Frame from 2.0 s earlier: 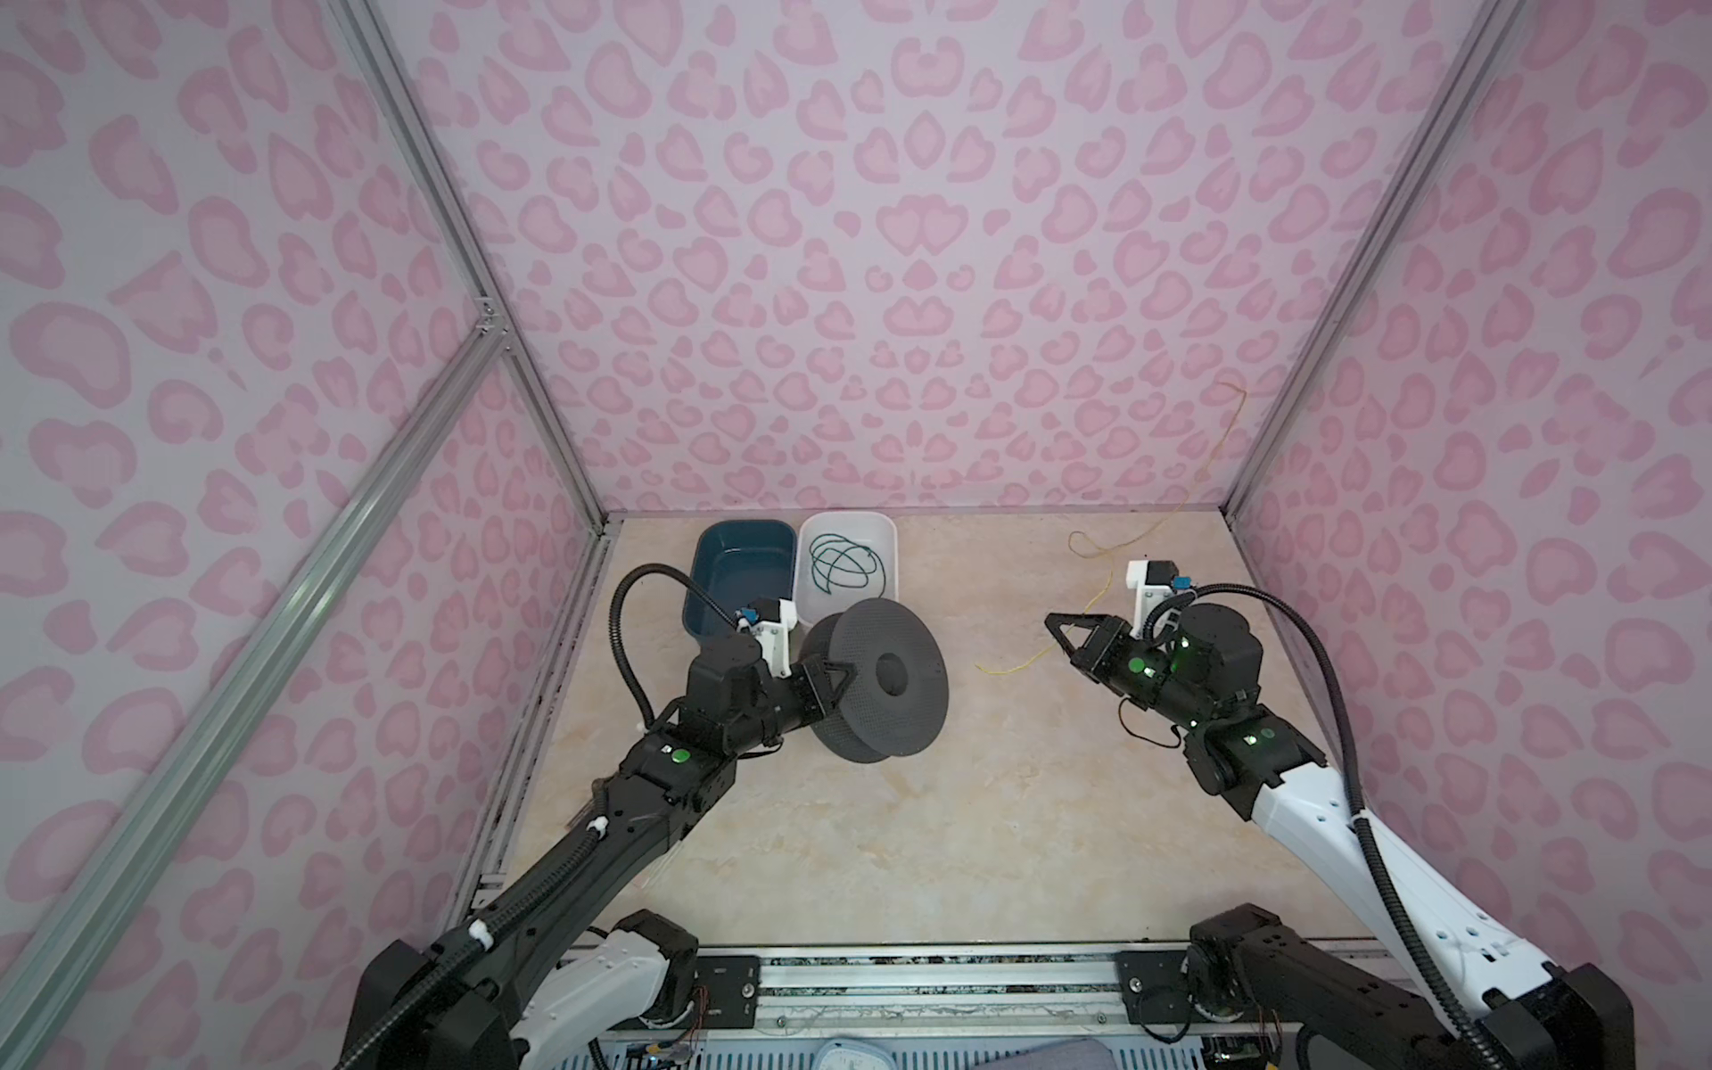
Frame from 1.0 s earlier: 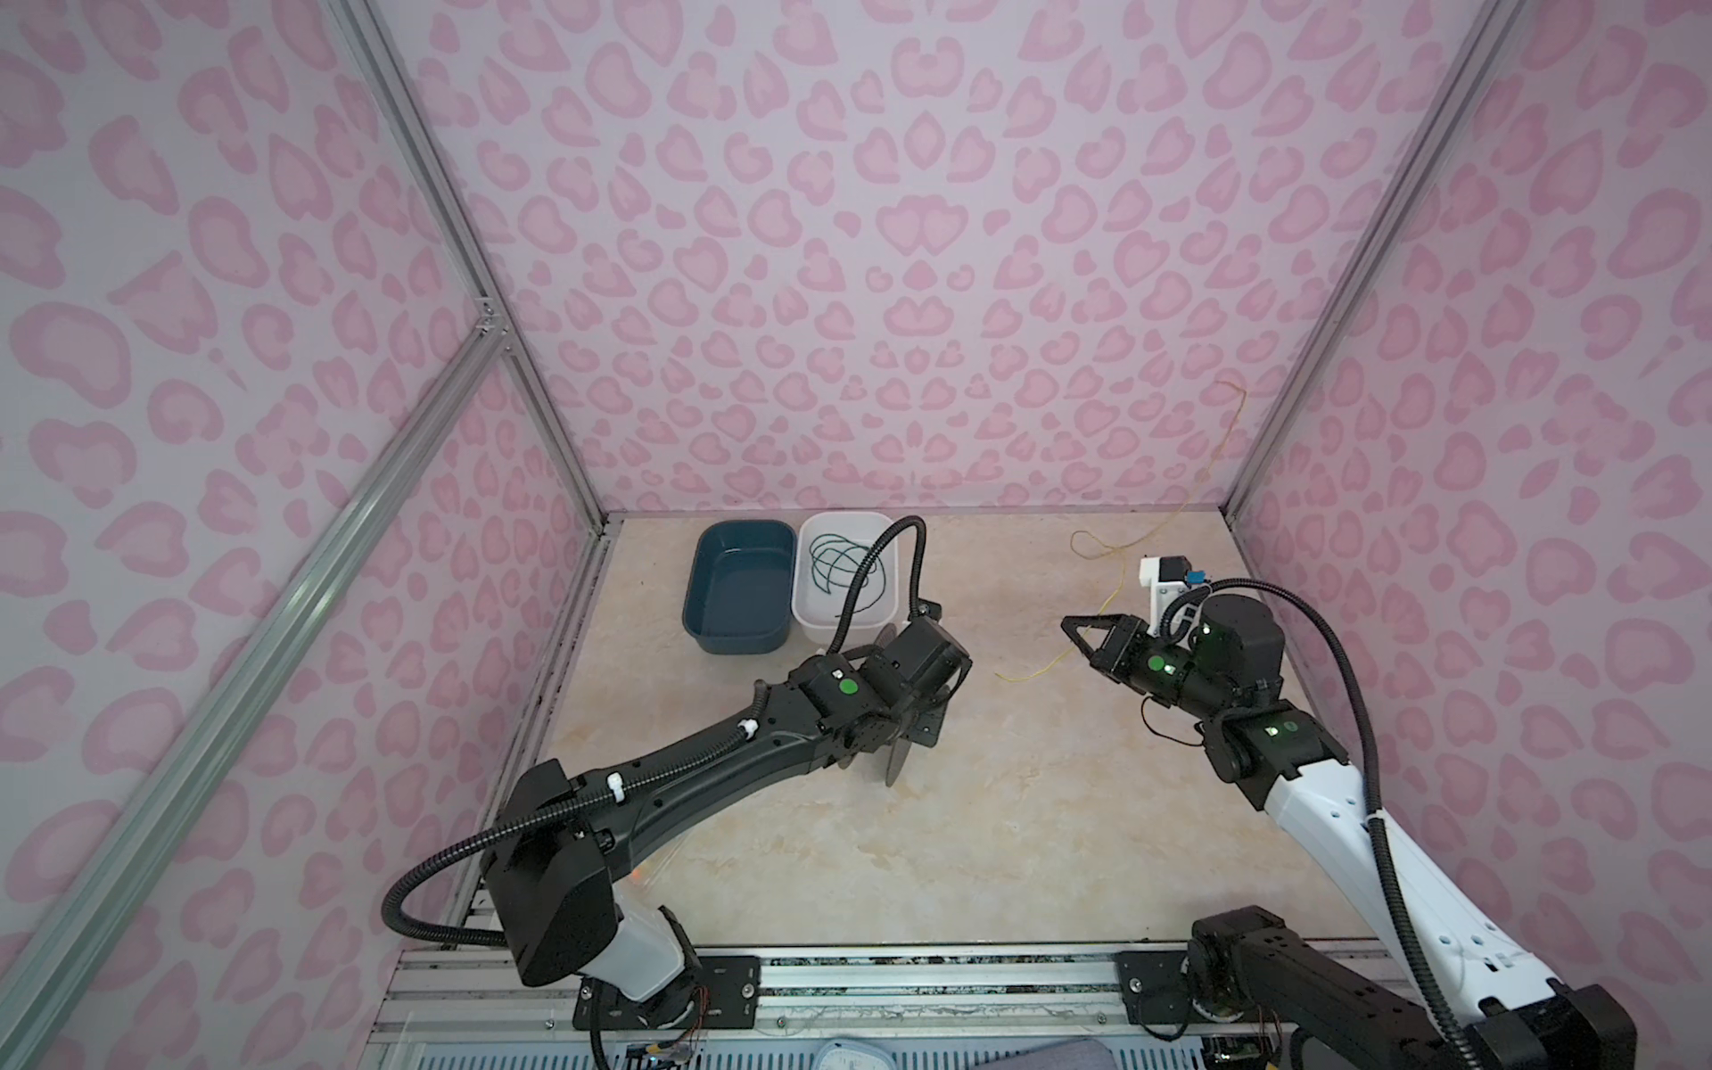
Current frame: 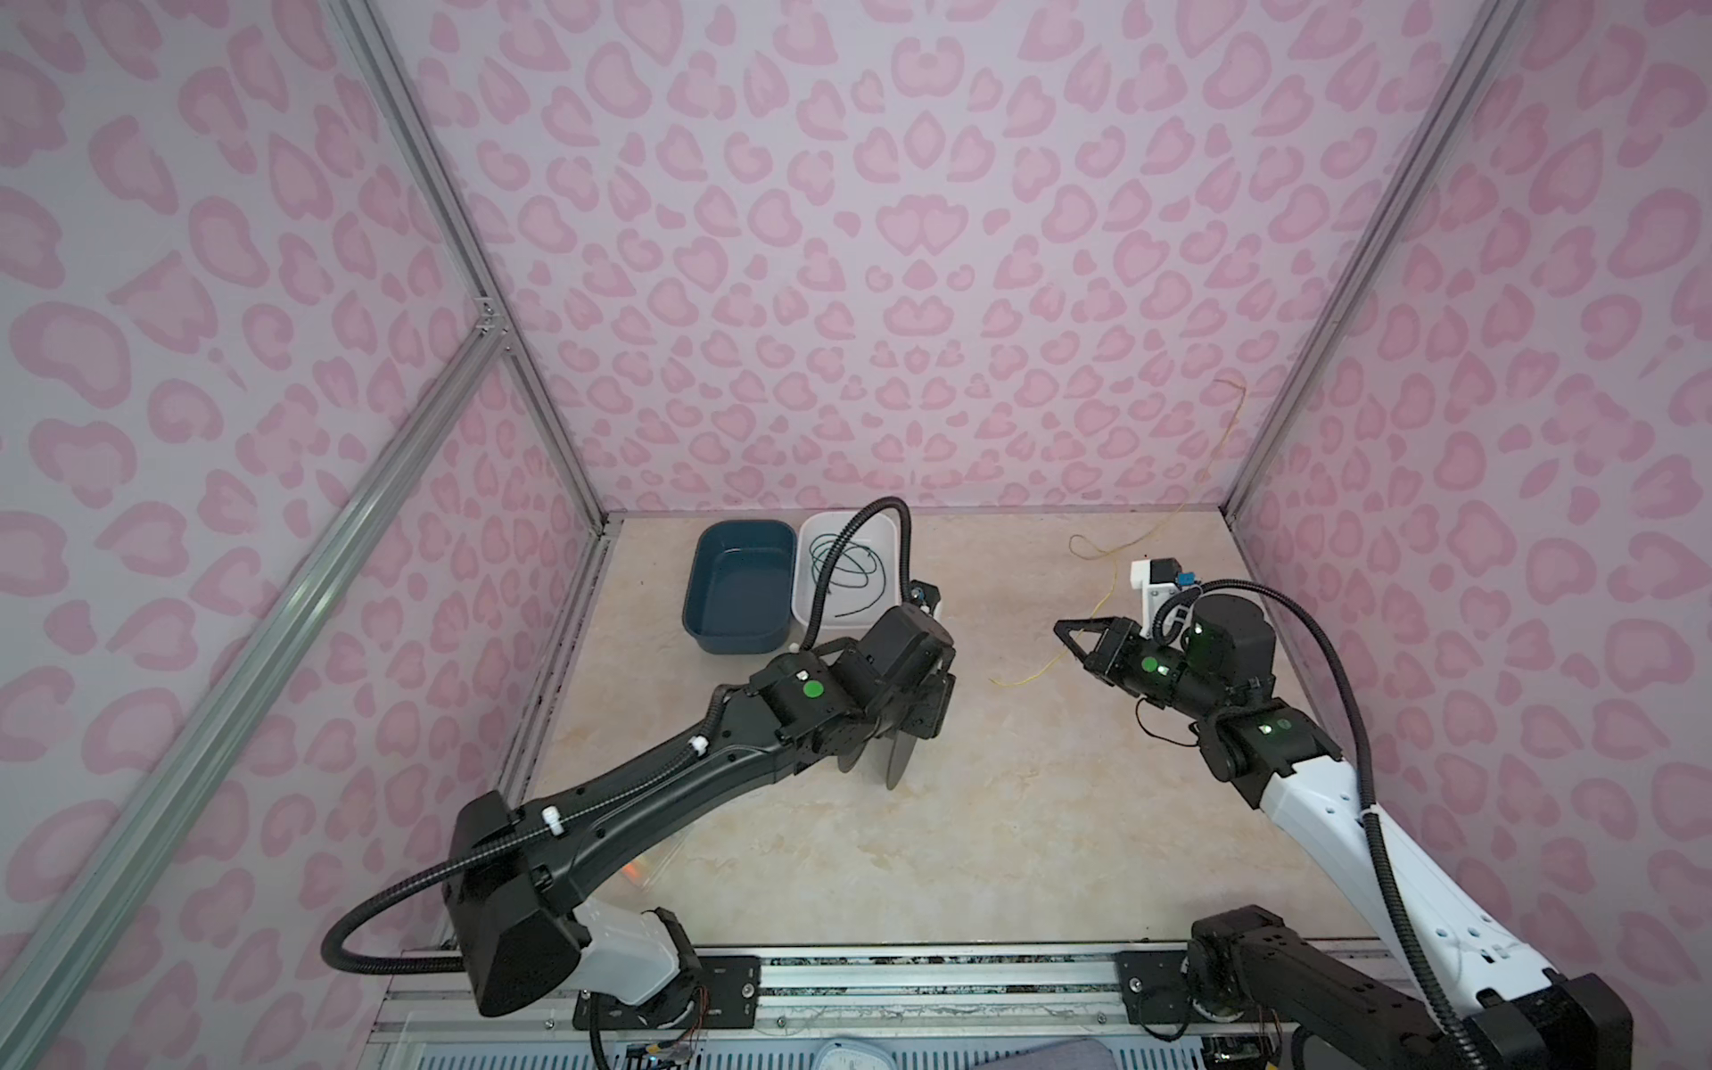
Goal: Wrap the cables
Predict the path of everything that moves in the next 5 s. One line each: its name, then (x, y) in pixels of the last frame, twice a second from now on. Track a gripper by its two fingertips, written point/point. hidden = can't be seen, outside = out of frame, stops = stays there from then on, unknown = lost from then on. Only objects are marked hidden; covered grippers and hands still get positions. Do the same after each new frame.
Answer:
dark grey spool: (880, 717) (885, 722) (880, 737) (918, 736) (938, 733) (936, 735) (936, 738) (936, 740) (934, 746) (926, 753) (894, 762)
thin yellow cable: (1110, 551) (1097, 557) (1077, 559) (1048, 562) (1038, 557) (1035, 556) (1023, 559) (1022, 559) (1022, 559) (1025, 563) (1047, 591)
robot's left gripper: (897, 671)/(944, 688) (823, 720)/(860, 730) (844, 728)/(850, 730) (885, 717)/(888, 719) (909, 707)/(923, 719) (902, 713)/(931, 741) (909, 717)/(935, 741) (913, 717)/(927, 728) (918, 715)/(922, 718) (905, 718)/(907, 721) (868, 733)/(871, 735)
robot's right gripper: (1056, 627)/(1057, 627) (1034, 626)/(1035, 627) (1018, 624)/(1019, 625) (986, 628)/(987, 628) (966, 643)/(966, 644) (944, 651)/(944, 652) (922, 656)/(923, 657) (920, 661)/(921, 661) (920, 659)/(921, 659) (921, 656)/(932, 658) (1027, 602)/(1048, 611)

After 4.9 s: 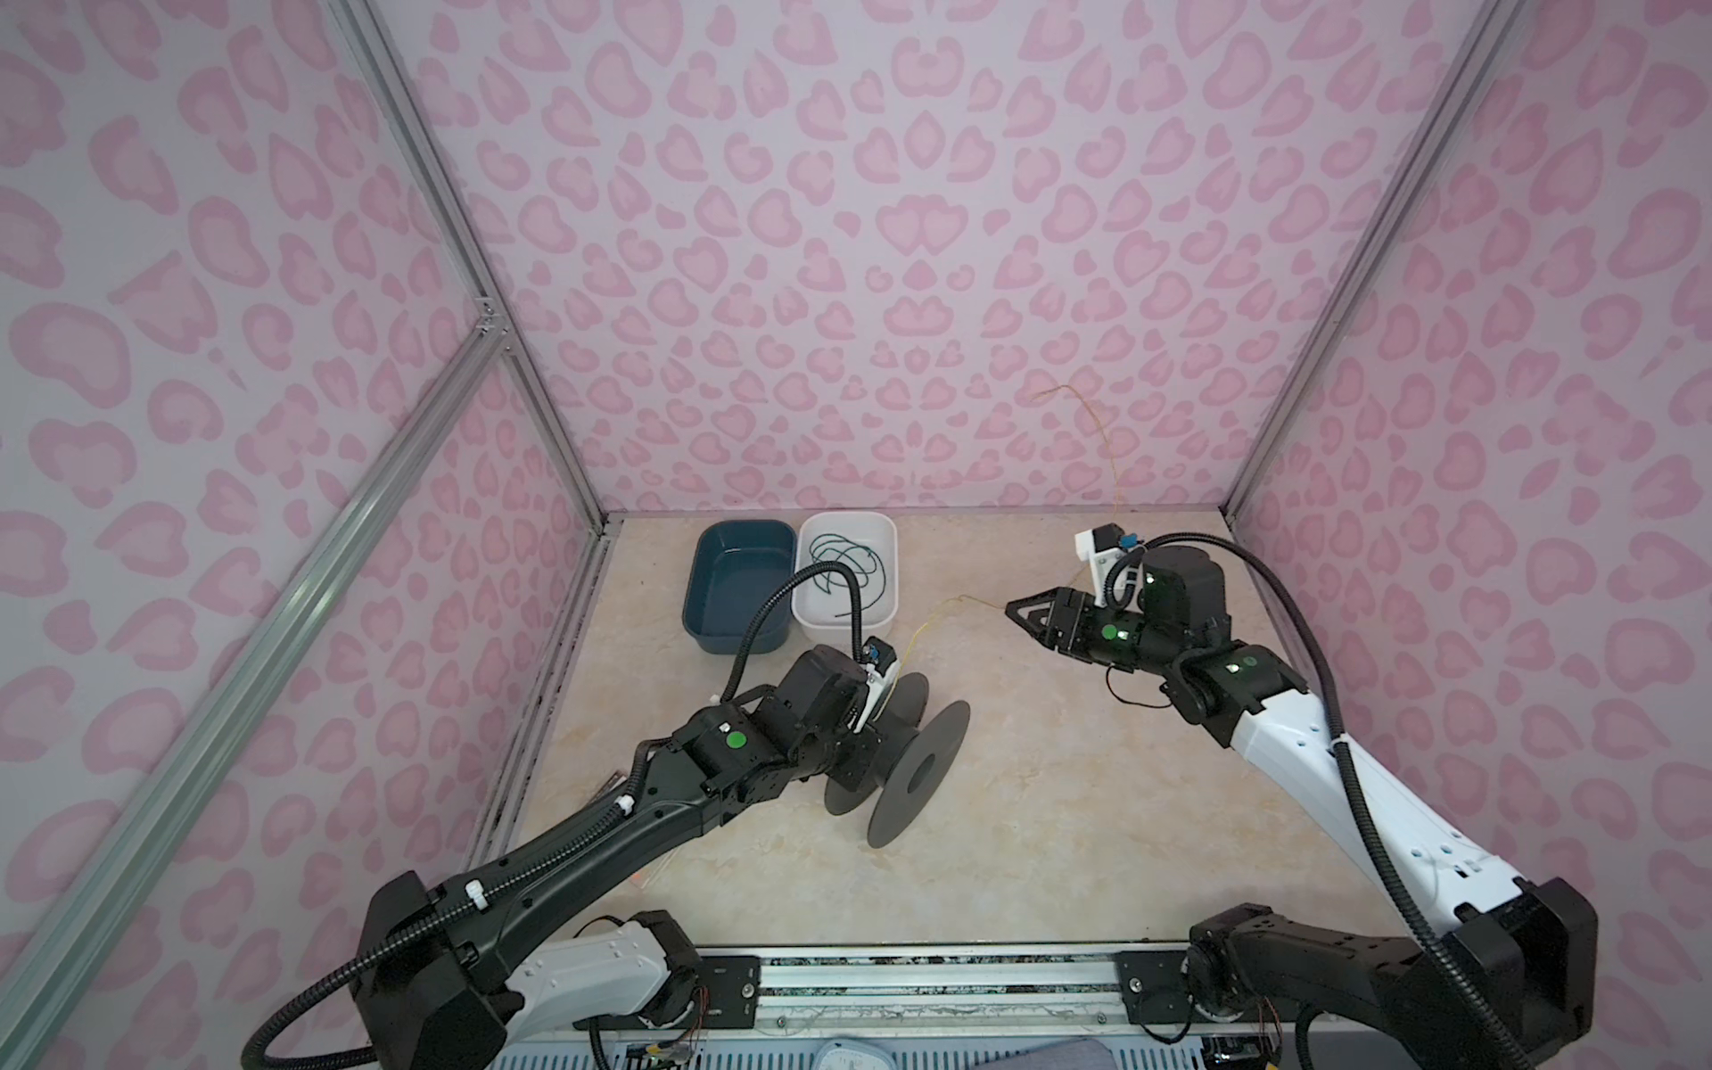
dark grey spool: (896, 760) (880, 778) (880, 778) (875, 784) (867, 752) (842, 680) (837, 593) (799, 505) (772, 470) (781, 481) (853, 506)
thin yellow cable: (1049, 588) (1035, 607) (1033, 610) (1030, 607) (1022, 578) (1026, 627) (1017, 660) (982, 604) (999, 625) (1038, 637) (1017, 543)
robot's left gripper: (871, 729)/(874, 731) (856, 747)/(859, 749) (858, 748)/(861, 750) (852, 748)/(855, 751) (841, 720)/(845, 722) (798, 664)/(802, 665) (796, 577)/(800, 578) (757, 496)/(761, 495) (744, 474)/(748, 473) (757, 479)/(761, 479) (829, 498)/(832, 498)
robot's right gripper: (1007, 609)/(1027, 617) (1107, 559)/(1138, 577) (1081, 535)/(1106, 548) (1085, 535)/(1086, 535) (1123, 501)/(1124, 502) (1144, 578)/(1145, 578) (1127, 621)/(1129, 622) (1029, 641)/(1030, 641) (1016, 622)/(1018, 621) (1069, 576)/(1070, 576) (1005, 479)/(1007, 479)

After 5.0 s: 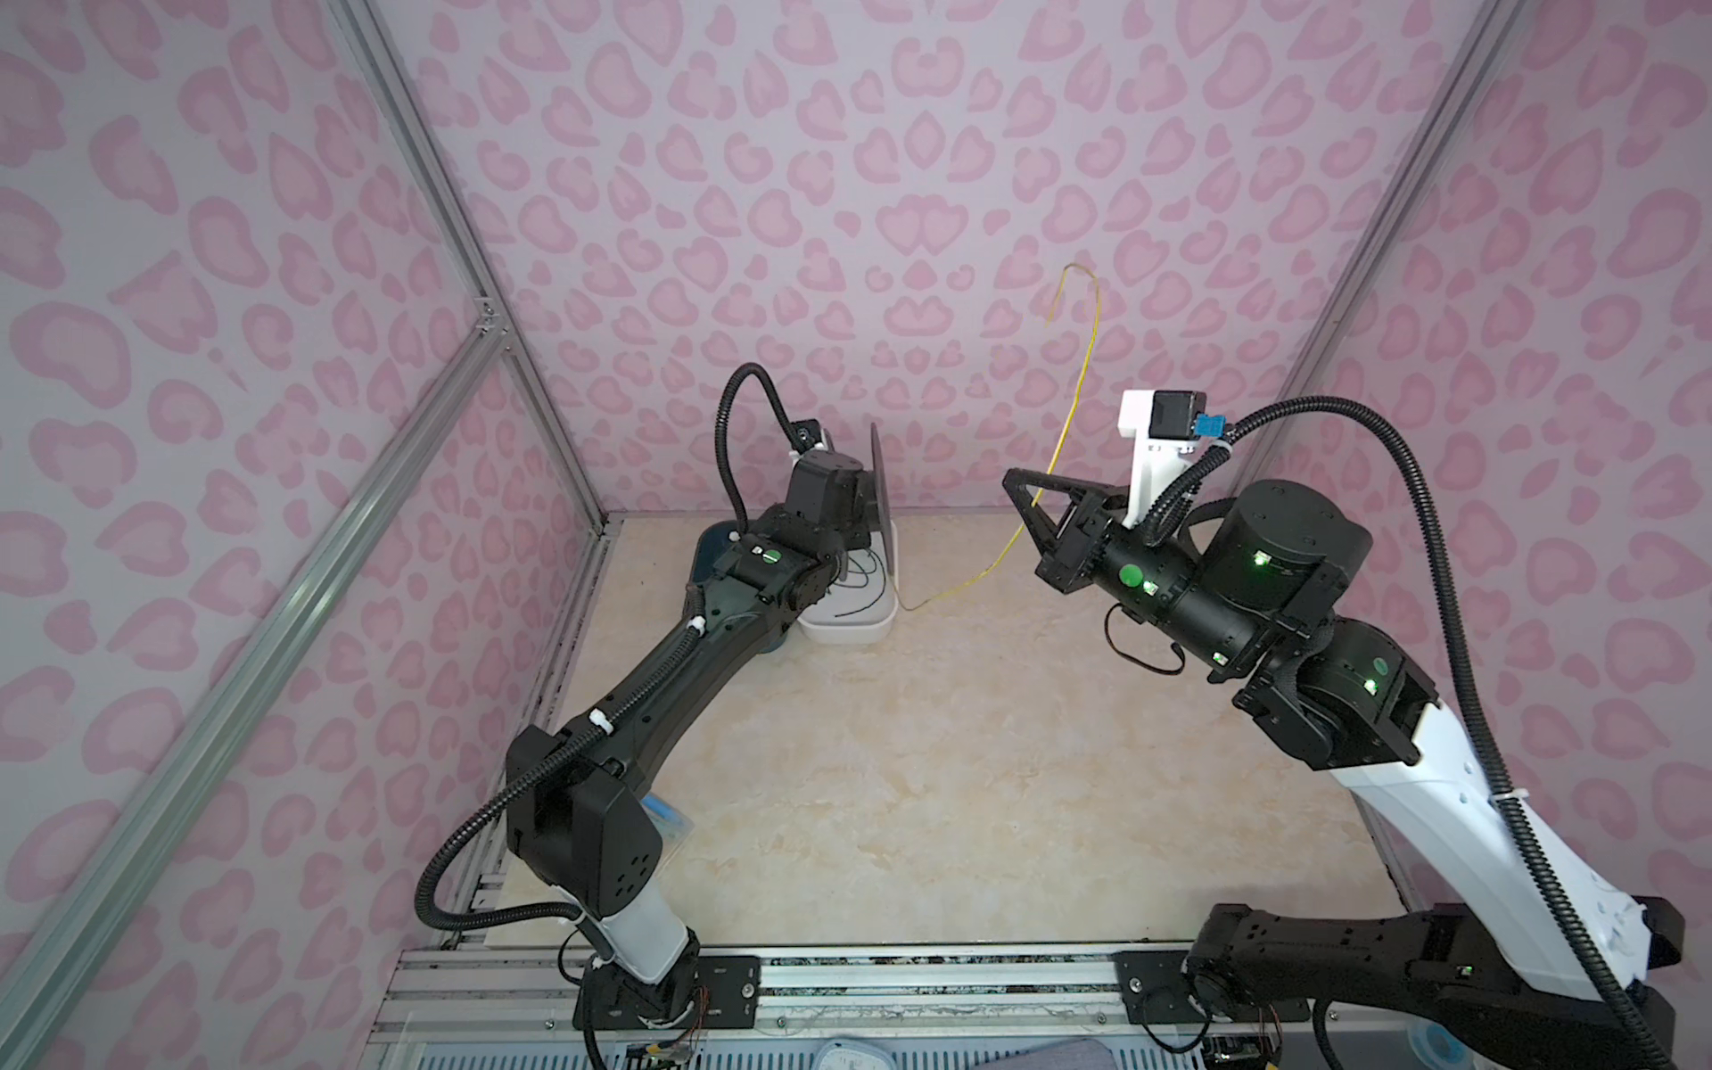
dark grey spool: (853, 506) (958, 591) (982, 666) (971, 708) (976, 712) (963, 717) (941, 714) (924, 713) (915, 717) (899, 722) (869, 653)
thin yellow cable: (1017, 543) (1038, 412) (1099, 374) (1093, 377) (1105, 372) (1121, 393) (1118, 417) (1109, 440) (1094, 468) (1051, 543) (976, 572)
robot's left gripper: (829, 498)/(832, 498) (926, 578)/(930, 579) (950, 647)/(953, 648) (940, 701)/(943, 703) (938, 721)/(941, 723) (920, 731)/(924, 733) (894, 728)/(897, 731) (875, 735)/(879, 737) (867, 733)/(870, 736) (850, 729)/(854, 732) (817, 664)/(822, 666)
robot's right gripper: (1005, 479)/(1007, 479) (1003, 403)/(1004, 403) (1077, 349)/(1079, 350) (1073, 348)/(1074, 348) (1097, 341)/(1098, 341) (1114, 362)/(1115, 363) (1132, 375)/(1133, 376) (1136, 364)/(1136, 366) (1153, 364)/(1153, 365) (1133, 417)/(1134, 418) (1105, 485)/(1105, 486)

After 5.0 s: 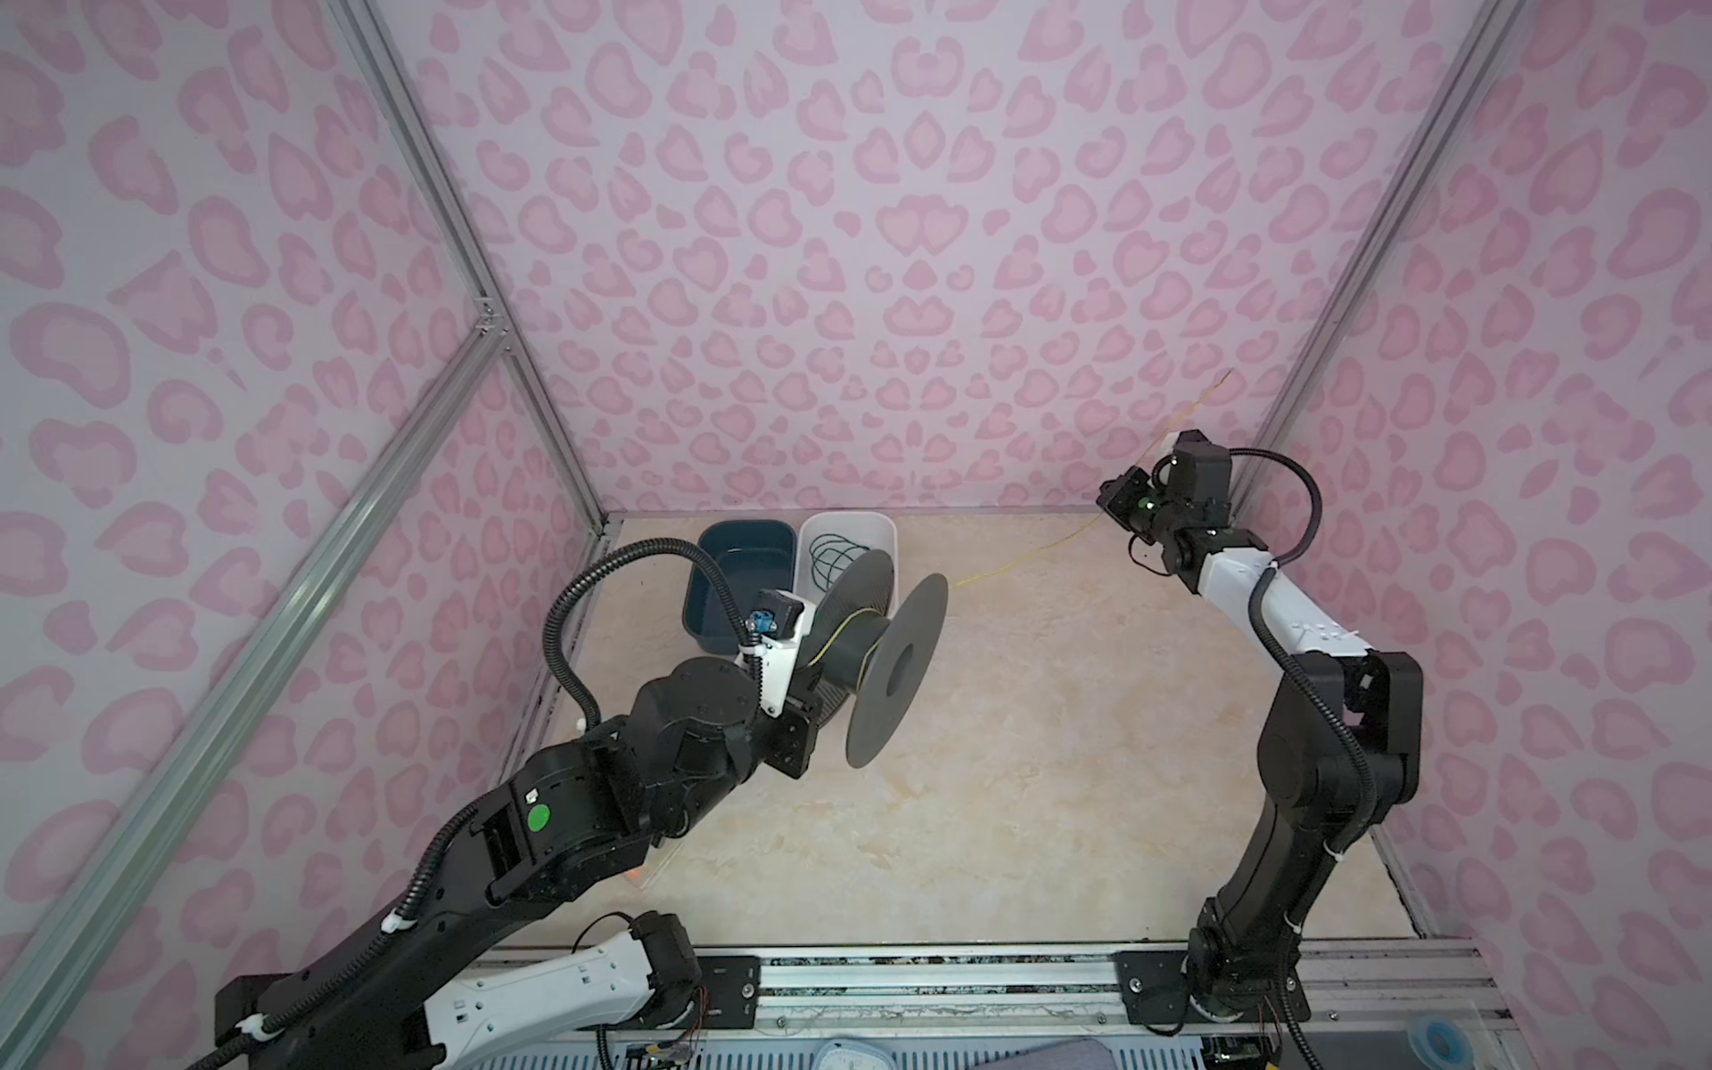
dark grey spool: (869, 653) (854, 567) (844, 498) (859, 461) (899, 486) (939, 548) (961, 622) (968, 663) (953, 658) stops
thin yellow cable: (976, 572) (968, 567) (972, 576) (985, 600) (967, 620) (974, 605) (987, 605) (995, 623) (984, 606) stops
robot's left gripper: (817, 664)/(822, 666) (820, 595)/(825, 596) (816, 517)/(821, 516) (845, 484)/(848, 483) (874, 497)/(878, 496) (912, 557)/(915, 557) (931, 626)/(935, 627) (932, 673)/(935, 675) (912, 675)/(916, 676) stops
robot's right gripper: (1105, 485)/(1105, 486) (1066, 541)/(1068, 541) (1035, 591)/(1036, 592) (1034, 599)/(1036, 599) (1019, 602)/(1020, 602) (985, 559)/(986, 559) (993, 509)/(995, 509) (1011, 483)/(1012, 483) (1020, 452)/(1021, 452) (1011, 443)/(1012, 443) (1024, 433)/(1026, 433)

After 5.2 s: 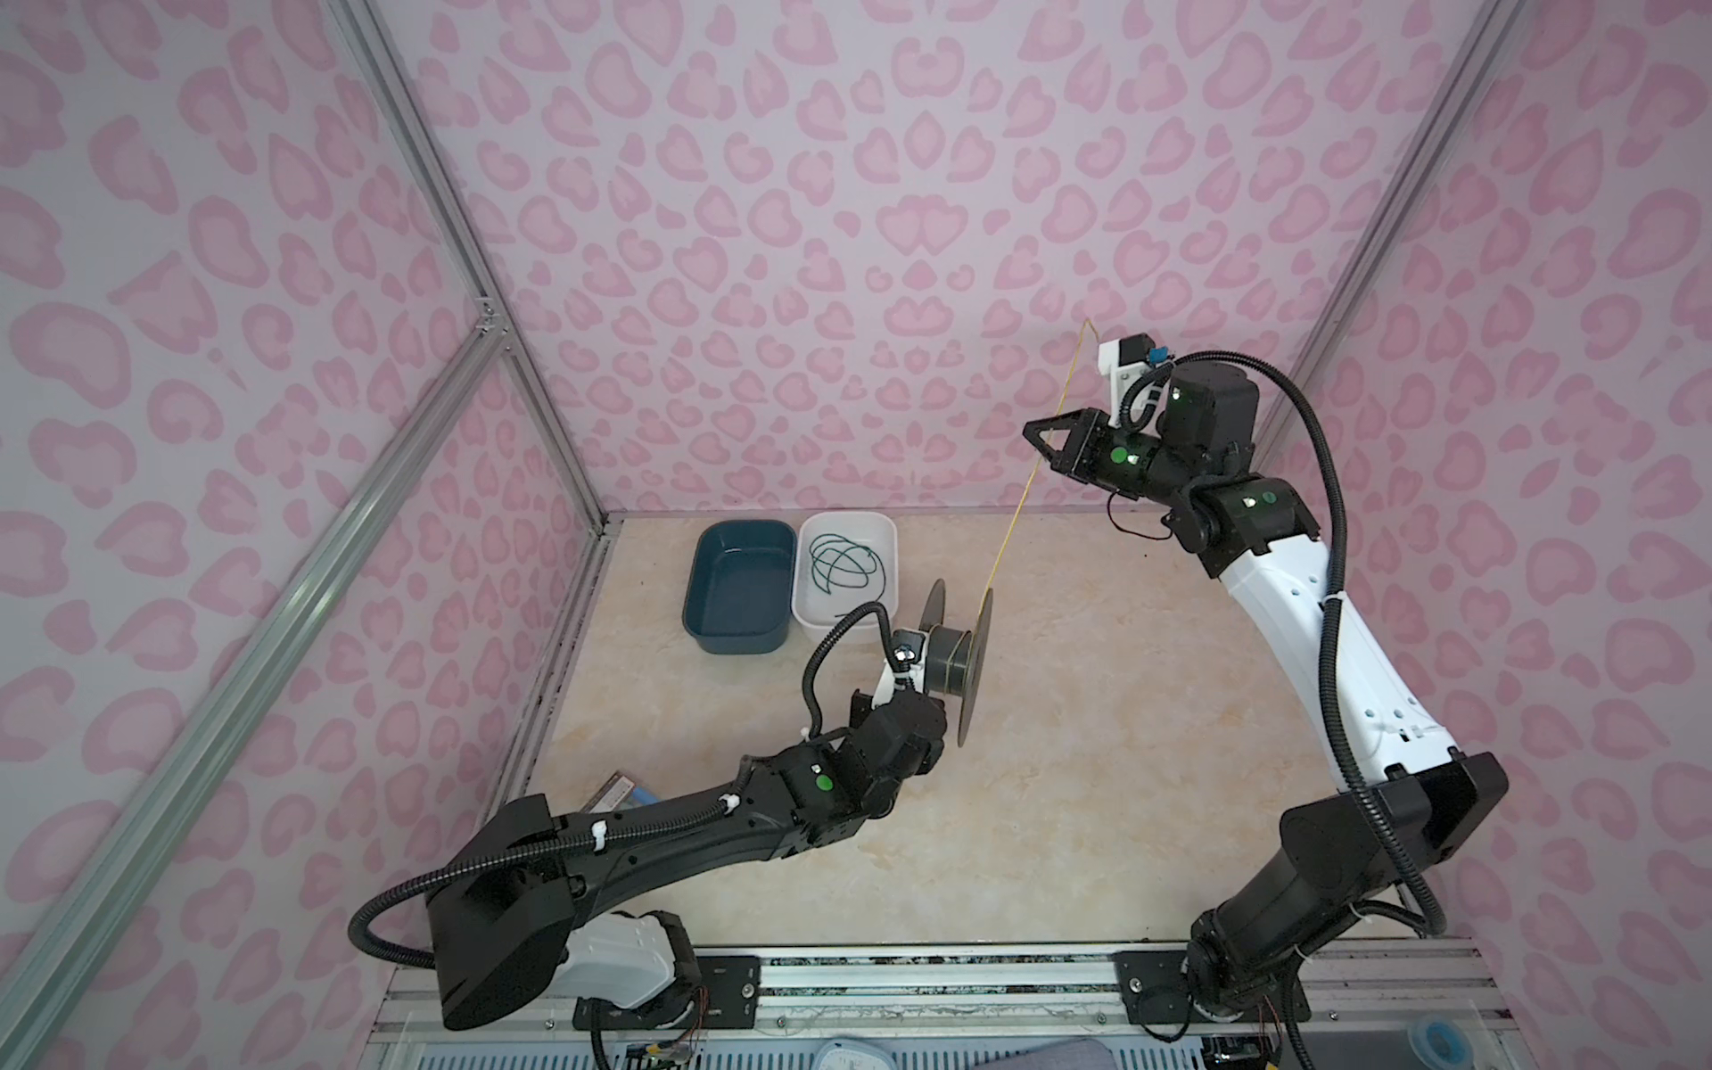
dark grey spool: (952, 661) (955, 664) (955, 669) (955, 684) (945, 692) (928, 691) (911, 678) (892, 619) (886, 573) (896, 573) (909, 585)
thin yellow cable: (984, 602) (987, 605) (987, 610) (989, 627) (974, 645) (947, 658) (919, 659) (887, 611) (878, 572) (892, 573) (911, 585)
robot's left gripper: (915, 686)/(919, 687) (918, 688)/(922, 689) (916, 696)/(920, 697) (917, 706)/(921, 708) (922, 732)/(926, 734) (896, 733)/(900, 735) (863, 687)/(866, 689) (847, 637)/(850, 638) (850, 598)/(853, 597) (853, 582)/(856, 581) (877, 589)/(880, 588)
robot's right gripper: (1029, 424)/(1030, 425) (1042, 411)/(1043, 412) (1051, 405)/(1052, 406) (1054, 403)/(1055, 404) (1047, 409)/(1048, 410) (1043, 452)/(1043, 452) (1038, 535)/(1039, 535) (1016, 590)/(1017, 590) (996, 617)/(997, 617) (969, 643)/(971, 643) (955, 626)/(956, 626)

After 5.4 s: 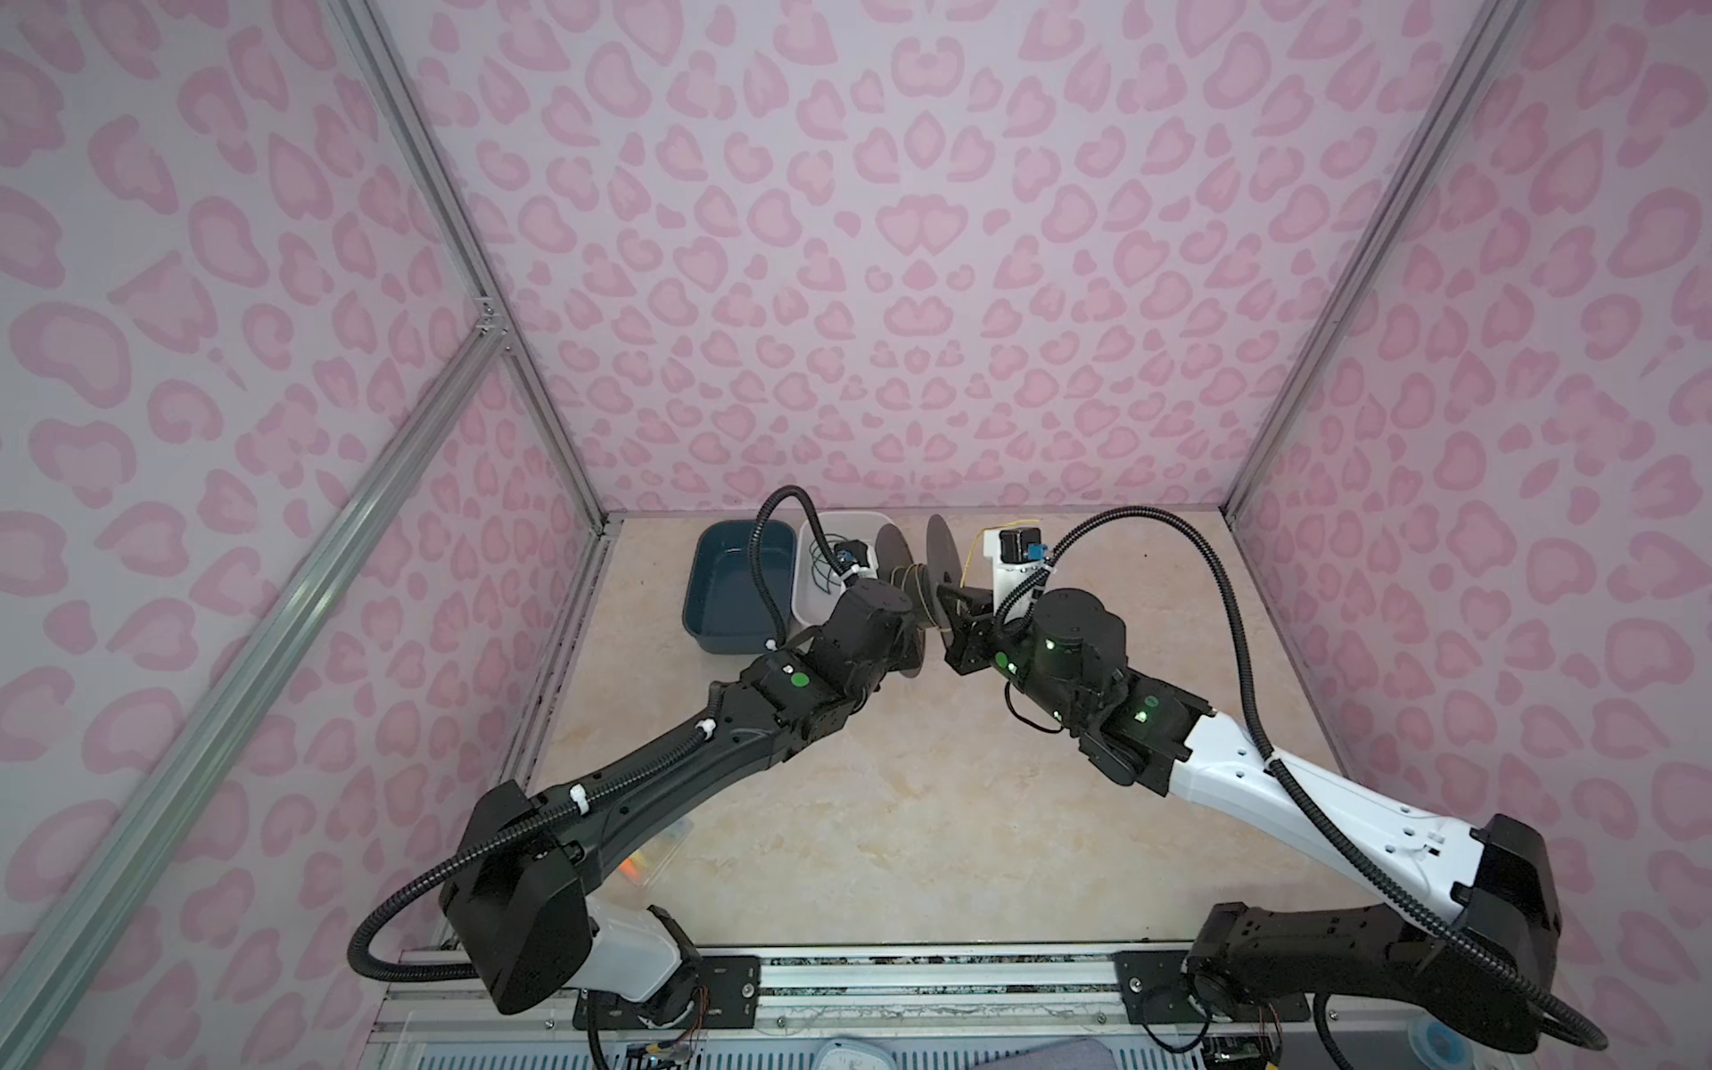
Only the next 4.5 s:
dark grey spool: (920, 594) (946, 631) (954, 644) (962, 647) (969, 639) (977, 643) (985, 652) (986, 660) (972, 683) (958, 712)
thin yellow cable: (926, 594) (949, 621) (959, 633) (967, 637) (974, 629) (982, 632) (990, 642) (992, 649) (979, 672) (966, 701)
robot's left gripper: (892, 613)/(895, 613) (912, 648)/(916, 648) (921, 673)/(924, 674) (926, 683)/(930, 684) (935, 679)/(939, 679) (942, 684)/(946, 685) (951, 693)/(955, 694) (951, 696)/(954, 697) (925, 713)/(929, 714) (909, 743)/(912, 745)
robot's right gripper: (941, 589)/(942, 588) (942, 552)/(943, 551) (968, 542)/(969, 542) (988, 518)/(989, 518) (999, 501)/(1000, 501) (1007, 505)/(1008, 506) (1019, 517)/(1020, 518) (1020, 529)/(1021, 530) (1006, 560)/(1006, 560) (996, 558)/(1000, 559)

